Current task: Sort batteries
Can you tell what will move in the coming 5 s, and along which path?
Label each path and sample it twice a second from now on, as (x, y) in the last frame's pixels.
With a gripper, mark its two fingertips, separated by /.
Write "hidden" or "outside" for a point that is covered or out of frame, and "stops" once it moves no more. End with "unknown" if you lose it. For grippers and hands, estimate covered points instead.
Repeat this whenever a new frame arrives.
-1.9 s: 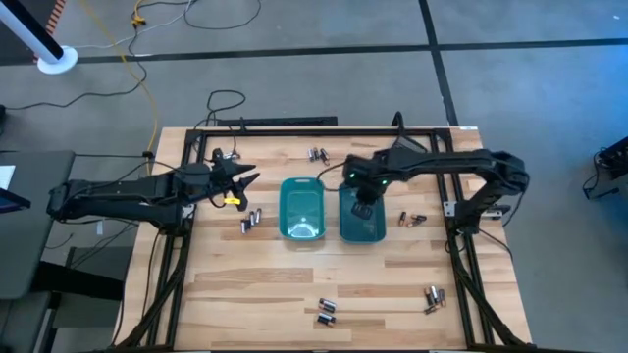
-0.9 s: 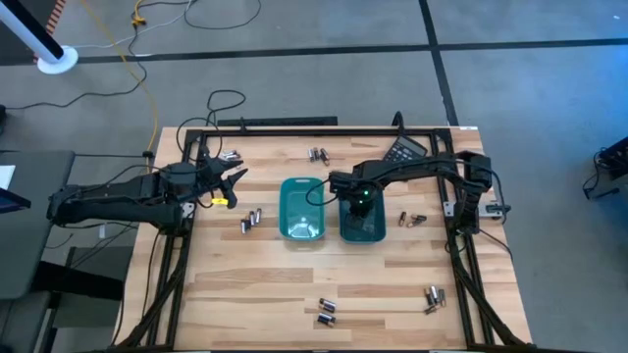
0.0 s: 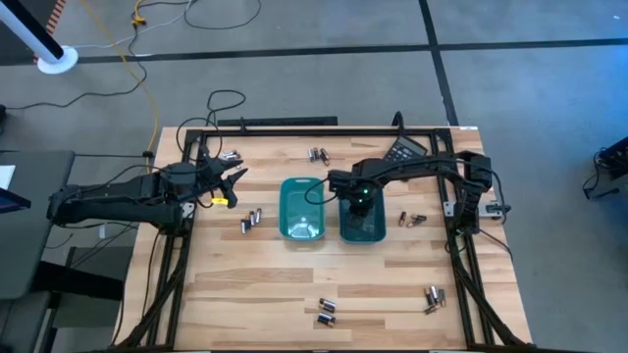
robot's left gripper: (243, 161)/(247, 167) (243, 161)/(247, 167) (243, 161)/(247, 167) (244, 159)/(248, 166) (245, 160)/(249, 166) (252, 164)/(256, 170) (252, 154)/(257, 159) (232, 139)/(239, 141) (223, 130)/(232, 132) (229, 143)/(239, 146) (230, 156)/(240, 157)
robot's right gripper: (359, 216)/(361, 211) (359, 217)/(362, 210) (360, 214)/(364, 207) (365, 180)/(369, 173) (371, 177)/(374, 171) (378, 158)/(382, 153) stops

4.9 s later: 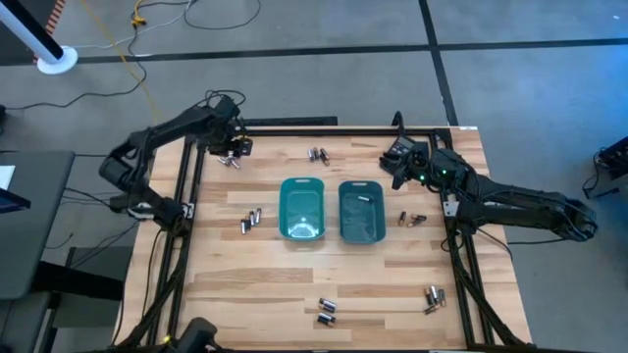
silver battery: (224, 161) (224, 161) (224, 161) hidden hidden hidden hidden hidden hidden hidden (274, 154)
silver battery: (235, 164) (235, 164) (235, 164) (235, 164) (235, 164) (235, 164) (236, 163) (241, 159) (249, 155) (254, 151) hidden
robot's left gripper: (229, 156)/(240, 156) (228, 150)/(237, 155) (218, 140)/(225, 148) (216, 152)/(222, 160) (217, 156)/(220, 165) (219, 159)/(222, 168) (219, 163)/(221, 168) (213, 161)/(213, 163) (215, 163)/(216, 165) (230, 157)/(231, 158) (284, 162)/(285, 164)

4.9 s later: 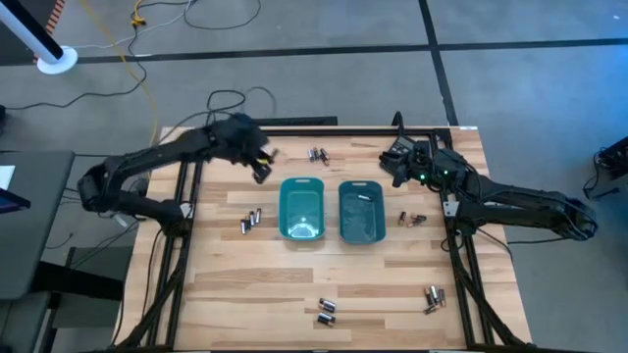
silver battery: (274, 154) hidden hidden hidden hidden hidden (360, 212) stops
robot's left gripper: (273, 159)/(275, 161) (326, 166)/(327, 168) (356, 194)/(357, 196) (355, 208)/(355, 210) (355, 208)/(356, 213) (356, 202)/(356, 207) (336, 181)/(337, 187) (283, 172)/(285, 177) (246, 180)/(248, 185) stops
robot's right gripper: (379, 156)/(383, 153) (379, 159)/(383, 156) (381, 156)/(385, 153) (382, 154)/(386, 151) (382, 154)/(386, 151) (382, 154)/(386, 152) (383, 156)/(386, 153) (387, 154)/(390, 150) (392, 140)/(395, 136) (398, 168)/(402, 165) (416, 215)/(423, 214)

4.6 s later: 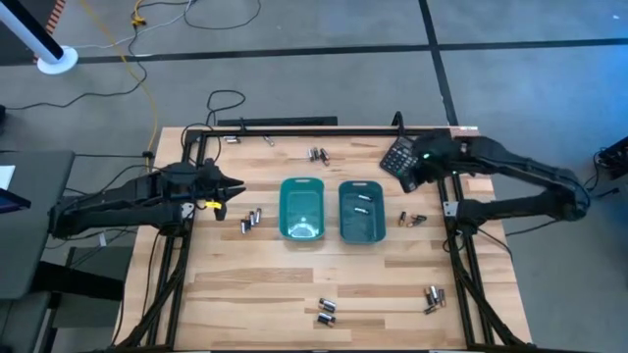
robot's right gripper: (405, 179)/(410, 176) (418, 226)/(425, 225) (417, 274)/(425, 273) (417, 292)/(427, 290) (424, 298)/(432, 296) (423, 302)/(431, 299) (420, 302)/(423, 301) (424, 295)/(425, 295) (420, 255)/(421, 254) (372, 198)/(373, 197) (320, 185)/(320, 184)

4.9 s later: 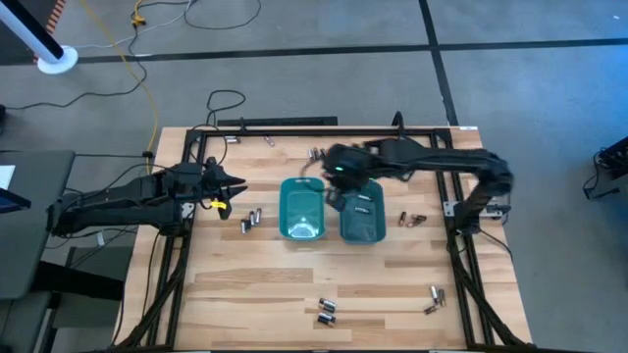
robot's left gripper: (245, 181)/(247, 186) (246, 180)/(247, 186) (245, 181)/(247, 186) (245, 181)/(247, 186) (245, 181)/(247, 186) (245, 181)/(247, 186) (245, 181)/(247, 186) (246, 180)/(247, 186) (265, 191)/(266, 197) (307, 225)/(307, 231) (336, 261)/(335, 268)
robot's right gripper: (331, 183)/(331, 182) (309, 198)/(309, 197) (310, 215)/(311, 214) (307, 217)/(309, 213) (305, 216)/(308, 209) (301, 202)/(304, 195) (319, 189)/(322, 182) (338, 210)/(342, 204) (372, 229)/(373, 224) (394, 256)/(394, 250) (410, 273)/(409, 266)

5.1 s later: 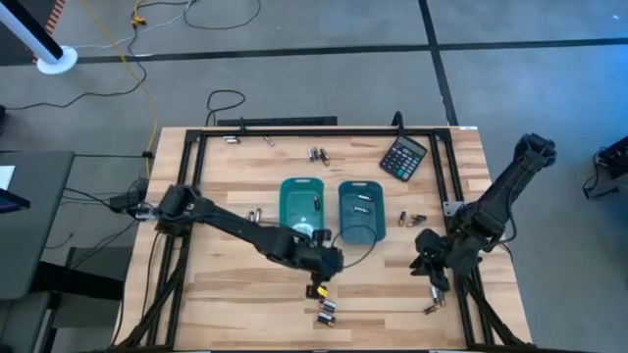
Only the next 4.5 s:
robot's left gripper: (335, 266)/(335, 272) (327, 286)/(327, 293) (328, 294)/(327, 301) (325, 297)/(324, 304) (326, 297)/(326, 304) (327, 297)/(326, 304) (328, 298)/(327, 304) (317, 308)/(317, 316) (324, 303)/(323, 318) (329, 323)/(330, 338)

